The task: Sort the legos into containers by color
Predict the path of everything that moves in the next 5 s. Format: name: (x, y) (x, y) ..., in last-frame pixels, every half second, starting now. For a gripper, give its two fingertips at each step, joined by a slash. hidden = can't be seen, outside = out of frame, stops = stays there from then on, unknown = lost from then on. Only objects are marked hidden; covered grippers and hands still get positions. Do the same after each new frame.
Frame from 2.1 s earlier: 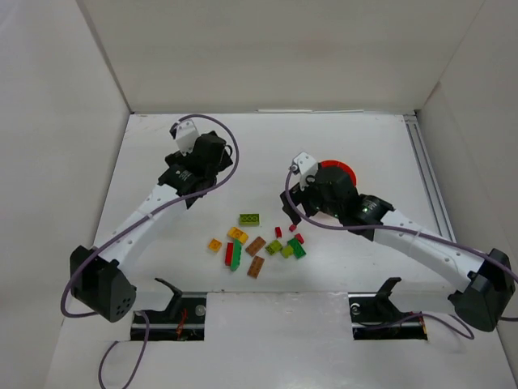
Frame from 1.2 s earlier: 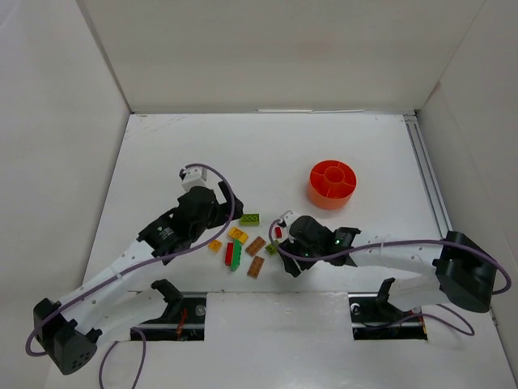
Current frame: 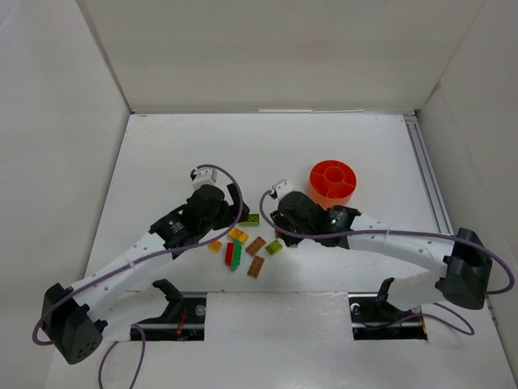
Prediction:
robot's left gripper: (220, 216)/(248, 209) (229, 216)/(257, 212) (231, 218)/(259, 216) (232, 220)/(261, 218) (236, 219)/(263, 218) (242, 219)/(260, 218) (258, 207)/(276, 207) (303, 156)/(322, 161) (302, 168)/(319, 176) (303, 169)/(319, 177) (307, 172)/(322, 182)
robot's right gripper: (281, 233)/(289, 227) (318, 179)/(327, 177) (317, 179)/(328, 177) (314, 180)/(334, 177) (323, 180)/(345, 178) (327, 183)/(349, 180) (341, 183)/(364, 183) (358, 186)/(383, 187) (363, 189)/(388, 190) (366, 190)/(392, 191) (367, 190)/(393, 191)

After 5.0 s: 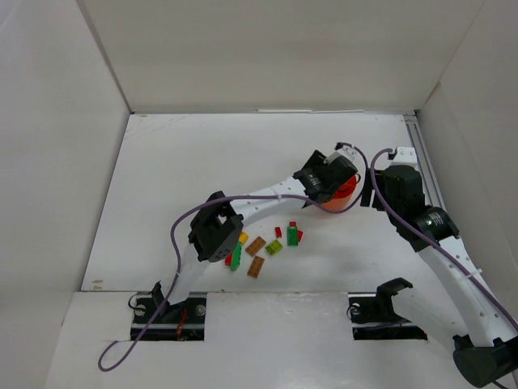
robot's left gripper: (307, 172)/(322, 183) (308, 174)/(323, 184) (311, 175)/(329, 189) (311, 173)/(334, 188) (250, 167)/(282, 170) (210, 213)/(239, 205) (209, 216)/(237, 208) (210, 217)/(239, 209) stops
robot's right gripper: (367, 190)/(393, 191) (367, 190)/(395, 192) (367, 190)/(395, 192) (367, 190)/(395, 192) (340, 194)/(365, 187) (270, 250)/(284, 230) (268, 255)/(282, 237) (270, 250)/(279, 239) (298, 199)/(312, 194) (323, 182)/(338, 181) (319, 182)/(334, 181)

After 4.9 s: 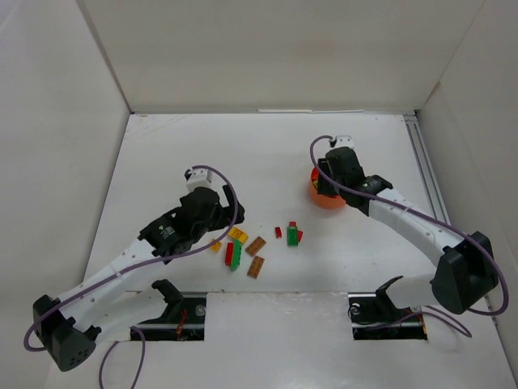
robot's left gripper: (213, 215)/(243, 209) (213, 214)/(242, 208) (213, 214)/(242, 208) (213, 214)/(242, 208) (213, 214)/(242, 208) (212, 214)/(242, 208) (218, 217)/(246, 211) (223, 233)/(250, 224) (221, 238)/(247, 226) stops
robot's right gripper: (320, 183)/(335, 182) (319, 182)/(333, 181) (321, 188)/(336, 188) (325, 187)/(339, 190) (322, 184)/(338, 189) (319, 183)/(338, 190) (309, 183)/(337, 181) (293, 236)/(311, 225) (298, 241)/(313, 233) (295, 240)/(309, 232) (291, 234)/(303, 227)

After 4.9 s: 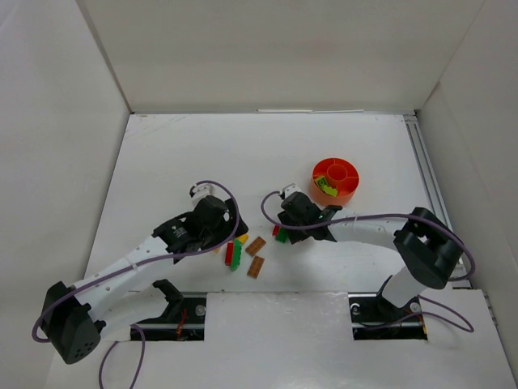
robot's left gripper: (220, 238)/(246, 227) (220, 238)/(247, 227) (220, 238)/(247, 228) (220, 237)/(247, 226) (220, 237)/(247, 226) (225, 228)/(253, 220) (240, 214)/(268, 212) (245, 214)/(273, 213) (261, 217)/(275, 220) (264, 228)/(276, 233) (268, 228)/(279, 233)
robot's right gripper: (291, 234)/(304, 227) (292, 234)/(305, 228) (291, 234)/(305, 227) (290, 227)/(298, 223) (294, 222)/(298, 221) (304, 205)/(307, 204) (346, 184)/(350, 184) (345, 189)/(353, 187) (346, 183)/(358, 181) (347, 185)/(360, 183) (349, 186)/(363, 185)

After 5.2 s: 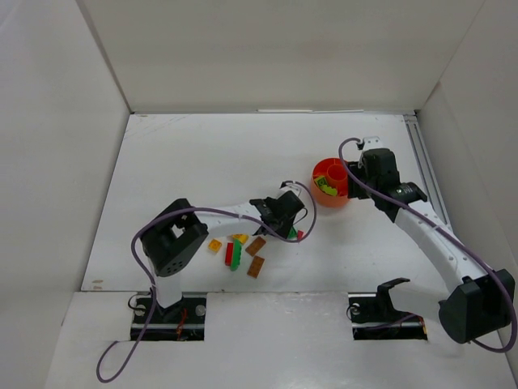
robot's left gripper: (269, 226)/(281, 231) (259, 220)/(271, 223) (254, 217)/(270, 218) (255, 216)/(265, 216) (257, 214)/(268, 214) (259, 213)/(267, 214) (261, 217)/(270, 218) (296, 200)/(305, 203) (330, 180)/(338, 185) (341, 181)/(349, 186) (340, 185)/(352, 193)
robot's right gripper: (349, 186)/(363, 184) (349, 188)/(364, 186) (350, 188)/(364, 186) (350, 188)/(365, 186) (351, 190)/(365, 188) (351, 190)/(365, 188) (350, 189)/(365, 187) (381, 185)/(398, 188) (391, 188)/(409, 192) stops

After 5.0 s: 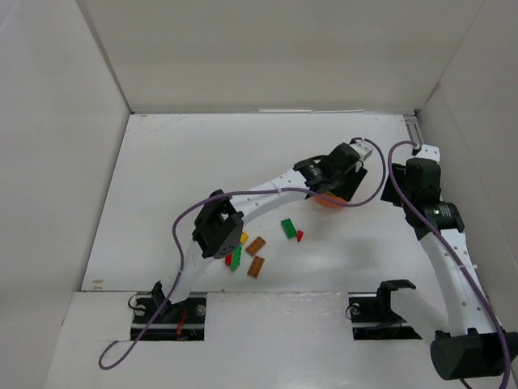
robot's left gripper: (340, 185)/(352, 193) (331, 181)/(353, 196) (237, 190)/(268, 188) (223, 215)/(252, 209) (224, 216)/(253, 210) (224, 216)/(253, 210) (225, 217)/(254, 212) (220, 218)/(249, 211) (212, 225)/(239, 214) (212, 228)/(239, 218) (209, 237)/(235, 224)
robot's right gripper: (389, 188)/(410, 193) (382, 186)/(404, 188) (309, 211)/(327, 200) (294, 238)/(309, 228) (295, 242)/(308, 234) (297, 234)/(302, 232) (313, 218)/(318, 216) (351, 179)/(356, 178) (345, 181)/(354, 180) (338, 180)/(357, 177) (295, 205)/(311, 193)

